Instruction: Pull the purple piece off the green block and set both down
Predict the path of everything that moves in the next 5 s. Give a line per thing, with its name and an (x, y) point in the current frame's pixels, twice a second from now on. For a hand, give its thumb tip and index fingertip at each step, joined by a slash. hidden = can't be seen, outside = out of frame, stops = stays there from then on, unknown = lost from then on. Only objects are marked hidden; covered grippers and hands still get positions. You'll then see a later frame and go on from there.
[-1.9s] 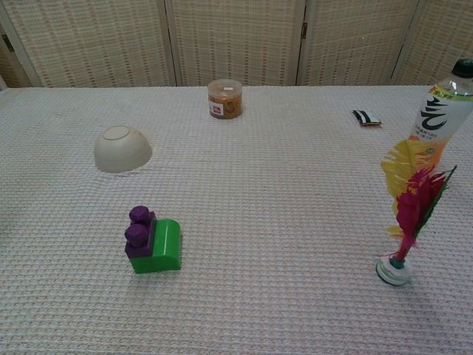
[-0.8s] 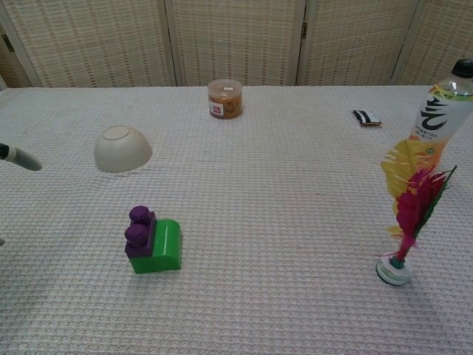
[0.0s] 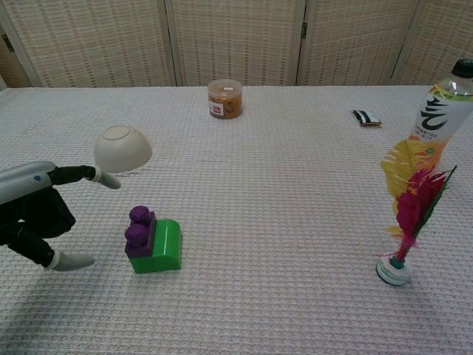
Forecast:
purple toy brick: (140, 232) (140, 232) (140, 232) (141, 233) (137, 234) (130, 225) (115, 195) (112, 150) (115, 104) (115, 83) (126, 77)
green toy block: (156, 246) (156, 246) (156, 246) (157, 247) (154, 247) (147, 240) (134, 212) (134, 171) (140, 130) (142, 112) (153, 106)
left robot hand: (93, 260)/(120, 186) (134, 251)/(145, 186) (143, 261)/(152, 206) (154, 259)/(160, 214) (151, 257)/(155, 217) (143, 251)/(150, 208) (129, 222)/(136, 180) (127, 176)/(135, 137) (132, 128)/(139, 95) (132, 104)/(139, 76) (143, 98)/(150, 72)
right robot hand: outside outside outside outside outside outside (472, 166)/(418, 77) (410, 142)/(354, 48) (310, 110)/(282, 38) (260, 121)/(251, 67) (223, 121)/(222, 77)

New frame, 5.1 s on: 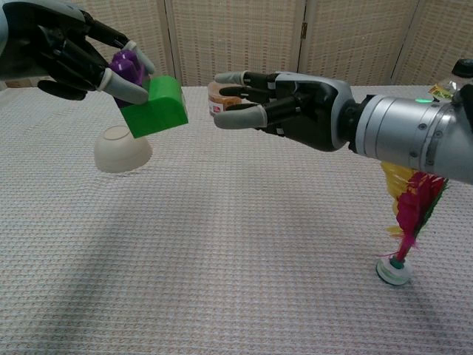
purple toy brick: (129, 77) (136, 74) (149, 80) (151, 78) (144, 61) (126, 67) (106, 93) (109, 114) (108, 143) (115, 183) (123, 192)
green toy block: (155, 106) (160, 102) (174, 107) (176, 105) (194, 114) (206, 80) (280, 53) (360, 100) (375, 143) (367, 170) (366, 176)
left robot hand: (146, 98)/(153, 72) (154, 92)/(159, 70) (168, 98)/(173, 75) (170, 95)/(176, 72) (161, 77)/(166, 53) (142, 85)/(148, 60) (120, 112)/(128, 84) (122, 132)/(129, 103) (120, 163)/(127, 133) (126, 200)/(132, 172) (130, 197)/(137, 158)
right robot hand: (216, 121)/(216, 78) (188, 114)/(195, 75) (174, 117)/(186, 86) (176, 116)/(190, 84) (197, 126)/(209, 94) (211, 92)/(223, 59) (287, 70)/(290, 24) (369, 118)/(356, 71) (395, 161)/(367, 118) (387, 182)/(360, 146) (395, 178)/(361, 133)

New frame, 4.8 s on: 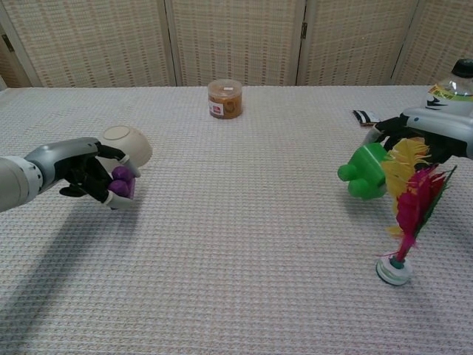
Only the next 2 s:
purple toy brick: (122, 187) (126, 200) (128, 208) stops
green toy block: (368, 172) (363, 184) (361, 191) stops
left robot hand: (132, 204)/(138, 176) (126, 187)/(136, 130) (88, 174)/(105, 91) (35, 168)/(61, 73) outside
right robot hand: (388, 183)/(362, 148) (405, 171)/(358, 111) (438, 137)/(391, 60) (472, 96)/(444, 16) outside

